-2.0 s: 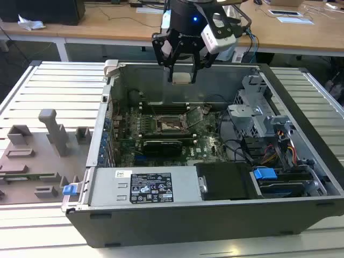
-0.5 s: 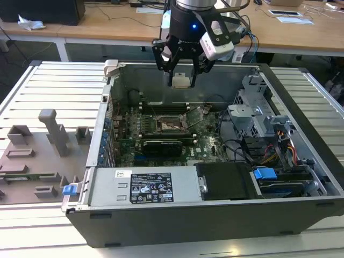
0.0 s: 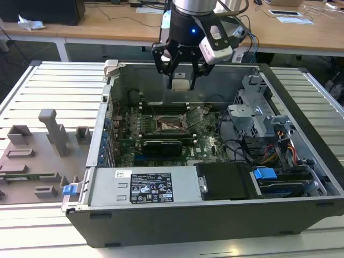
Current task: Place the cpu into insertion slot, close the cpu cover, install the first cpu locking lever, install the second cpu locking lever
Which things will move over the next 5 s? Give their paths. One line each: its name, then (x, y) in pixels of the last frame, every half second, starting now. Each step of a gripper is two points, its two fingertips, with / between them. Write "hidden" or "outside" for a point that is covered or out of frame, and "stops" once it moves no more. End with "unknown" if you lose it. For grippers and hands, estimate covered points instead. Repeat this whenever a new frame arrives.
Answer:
silver CPU chip: (181, 85) (181, 87) (180, 88) (180, 89) (180, 91) (180, 92) (180, 94) (180, 96) (179, 97) (179, 99) (179, 100)
gripper: (190, 88)/(171, 87) (190, 89)/(171, 89) (190, 91)/(171, 90) (190, 92)/(171, 91) (189, 93)/(171, 93) (189, 95)/(171, 94) (189, 96)/(171, 96) (189, 98)/(171, 97) (188, 99)/(170, 99) stops

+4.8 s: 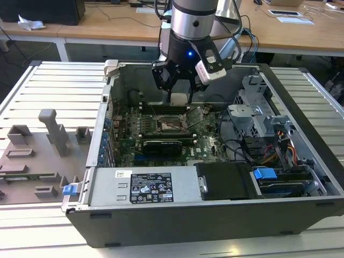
silver CPU chip: (179, 99) (179, 101) (179, 101) (178, 102) (178, 103) (178, 104) stops
gripper: (188, 102)/(170, 101) (188, 103)/(170, 102) (188, 104)/(170, 103) (188, 105)/(170, 104) (187, 106)/(170, 105) (187, 107)/(170, 106) (187, 108)/(170, 108) (187, 109)/(170, 109) (187, 110)/(170, 110) (186, 107)/(169, 107) (185, 108)/(169, 108)

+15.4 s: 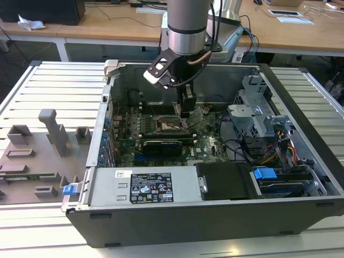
silver CPU chip: (182, 109) (182, 109) (182, 109) (182, 109) (182, 109) (182, 109) (181, 110) (180, 111) (179, 112) (177, 113) (176, 114)
gripper: (185, 117)/(182, 106) (185, 117)/(182, 106) (184, 117)/(183, 106) (184, 118)/(183, 106) (184, 118)/(183, 106) (184, 118)/(183, 106) (180, 118)/(180, 107) (179, 119)/(178, 108) (178, 120)/(178, 109) stops

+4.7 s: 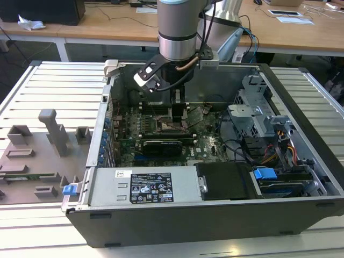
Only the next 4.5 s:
silver CPU chip: (177, 113) (176, 114) (175, 115) (175, 116) (174, 117) (174, 117) stops
gripper: (177, 121)/(177, 110) (176, 123)/(176, 111) (176, 123)/(176, 112) (175, 124)/(175, 113) (175, 125)/(175, 113) (175, 125)/(174, 114) stops

